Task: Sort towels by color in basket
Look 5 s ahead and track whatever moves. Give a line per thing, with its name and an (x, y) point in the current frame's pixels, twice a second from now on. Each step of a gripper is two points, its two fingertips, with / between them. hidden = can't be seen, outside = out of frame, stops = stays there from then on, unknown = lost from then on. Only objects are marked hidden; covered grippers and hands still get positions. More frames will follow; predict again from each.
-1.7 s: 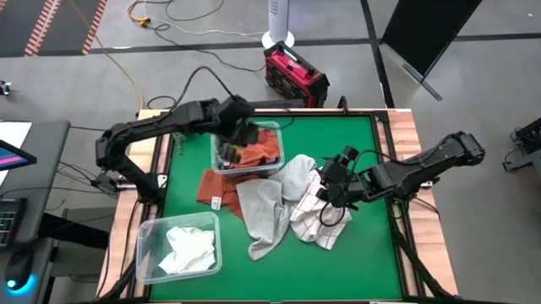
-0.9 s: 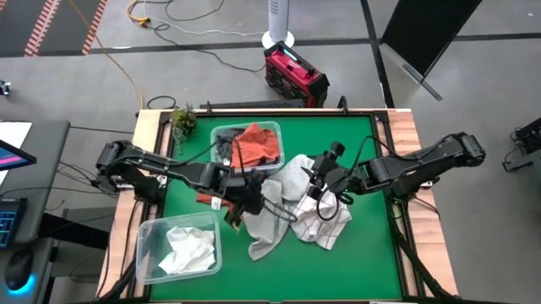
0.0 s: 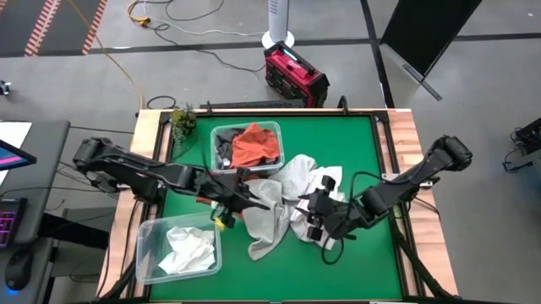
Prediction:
gray waffle towel: (263, 215) (263, 215) (265, 217) (258, 214) (200, 225) (188, 237) (189, 247) (191, 255) (189, 251) stops
robot's left gripper: (260, 201)/(258, 206) (266, 203)/(262, 213) (266, 202)/(262, 208) (256, 203)/(256, 203) (190, 203)/(190, 203) (173, 213)/(173, 213) (180, 252)/(180, 252) (173, 261)/(173, 261) (187, 236)/(187, 236) (202, 225)/(202, 225) (201, 233)/(201, 233)
robot's right gripper: (295, 207)/(299, 196) (309, 192)/(314, 182) (313, 200)/(317, 189) (312, 198)/(317, 187) (311, 194)/(316, 183) (311, 193)/(316, 183) (310, 195)/(315, 185) (308, 192)/(313, 182) (306, 184)/(311, 174) (304, 183)/(309, 173) (305, 192)/(309, 182)

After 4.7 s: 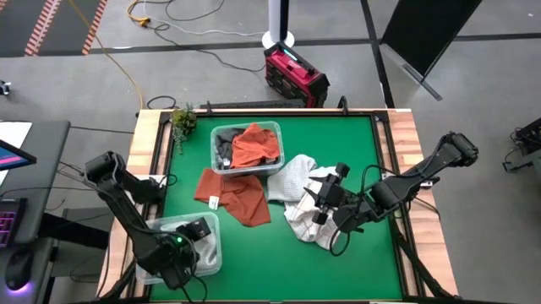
rust towel with tag: (235, 196) (235, 196) (235, 196) (235, 196) (235, 196) (235, 196) (235, 196) (234, 196) (241, 194) (254, 190) (259, 180)
robot's left gripper: (201, 226)/(201, 226) (200, 235)/(200, 235) (198, 231)/(196, 232) (199, 234)/(191, 238) (202, 212)/(197, 220) (225, 184)/(225, 192) (236, 172)/(235, 180) (231, 166)/(231, 174) (233, 167)/(232, 175) (244, 166)/(243, 174) (257, 152)/(257, 170)
robot's right gripper: (304, 187)/(309, 177) (305, 193)/(309, 183) (305, 193)/(309, 183) (305, 194)/(309, 183) (305, 194)/(310, 184) (295, 188)/(300, 179) (269, 202)/(273, 190) (249, 222)/(250, 209) (252, 214)/(252, 214) (257, 186)/(257, 185) (261, 160)/(261, 159)

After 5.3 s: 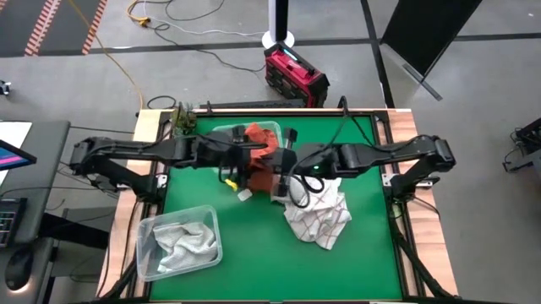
rust towel with tag: (260, 172) (263, 165) (257, 155) (252, 145) (252, 144) (258, 155) (257, 159) (257, 160) (258, 161) (255, 162) (251, 162)
clear plastic bin: (247, 149) (247, 149) (247, 149) (247, 149) (247, 150) (248, 153) (249, 158) (249, 158) (249, 158) (246, 159) (242, 161)
robot's left gripper: (266, 147)/(267, 166) (266, 151)/(266, 155) (255, 111)/(255, 111) (240, 115)/(240, 115) (247, 140)/(247, 140) (251, 166)/(250, 166) (249, 164)/(248, 165) (255, 165)/(255, 165) (249, 175)/(248, 175) (255, 167)/(249, 170) (249, 156)/(240, 162)
robot's right gripper: (258, 158)/(258, 158) (266, 170)/(266, 165) (278, 174)/(283, 158) (288, 185)/(294, 170) (297, 188)/(303, 175) (305, 185)/(312, 173) (308, 188)/(315, 176) (310, 183)/(317, 171) stops

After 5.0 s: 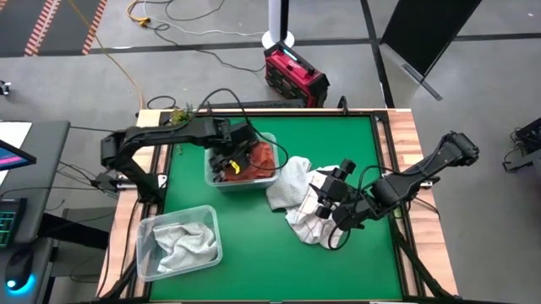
white checked towel: (320, 216) (320, 216) (320, 216) (320, 216) (320, 216) (320, 216) (320, 216) (320, 216) (316, 213) (311, 206) (309, 204)
plain white towel: (322, 185) (322, 185) (322, 185) (322, 185) (322, 185) (322, 185) (322, 185) (321, 185) (314, 177) (304, 165) (299, 162)
robot's left gripper: (249, 156)/(240, 162) (248, 142)/(241, 150) (259, 155)/(253, 165) (260, 158)/(254, 167) (254, 147)/(248, 155) (256, 143)/(249, 152) (258, 146)/(254, 157) (255, 148)/(254, 160) (257, 154)/(256, 165) (276, 149)/(277, 162) (283, 155)/(283, 169)
robot's right gripper: (310, 184)/(317, 171) (302, 181)/(309, 169) (301, 181)/(308, 169) (302, 182)/(308, 170) (301, 187)/(308, 174) (301, 188)/(308, 175) (298, 185)/(304, 173) (293, 183)/(296, 174) (294, 175)/(294, 174) (293, 169)/(294, 168) (292, 162)/(293, 161)

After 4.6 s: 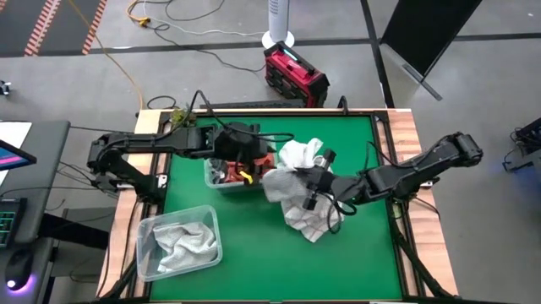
light gray waffle towel: (285, 181) (284, 177) (285, 176) (277, 180) (231, 202) (187, 220) (179, 230) (184, 239) stops
plain white towel: (302, 162) (299, 161) (300, 161) (298, 166) (295, 174) stops
robot's left gripper: (277, 153)/(277, 167) (283, 156)/(283, 170) (286, 155)/(285, 168) (281, 161)/(281, 161) (222, 190)/(222, 190) (178, 204)/(177, 204) (174, 236)/(174, 237) (170, 226)/(170, 226) (170, 223)/(170, 223) (182, 234)/(182, 234) (186, 237)/(185, 238)
robot's right gripper: (294, 169)/(294, 168) (294, 159)/(295, 158) (291, 164)/(292, 163) (297, 173)/(301, 163) (315, 167)/(323, 156) (315, 159)/(323, 149) (314, 151)/(323, 142) (312, 152)/(321, 142) (311, 154)/(319, 144) (311, 159)/(319, 149) (311, 158)/(319, 148)

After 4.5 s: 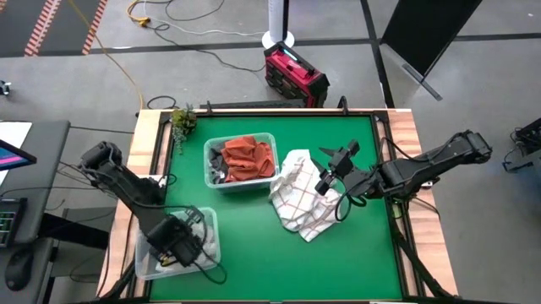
plain white towel: (295, 177) (295, 177) (295, 177) (295, 177) (295, 177) (295, 177) (295, 177) (295, 177) (294, 173) (286, 170) (241, 187)
robot's left gripper: (182, 234)/(182, 234) (186, 237)/(185, 238) (191, 234)/(183, 241) (191, 227)/(183, 236) (179, 220)/(172, 230) (223, 199)/(221, 210) (264, 168)/(264, 179) (284, 172)/(282, 181) (285, 177)/(285, 178) (285, 154)/(285, 154) (227, 175)/(227, 175)
robot's right gripper: (311, 159)/(319, 149) (311, 158)/(319, 148) (310, 158)/(318, 148) (310, 159)/(318, 149) (310, 159)/(318, 149) (305, 172)/(311, 160) (308, 179)/(313, 168) (309, 187)/(313, 176) stops

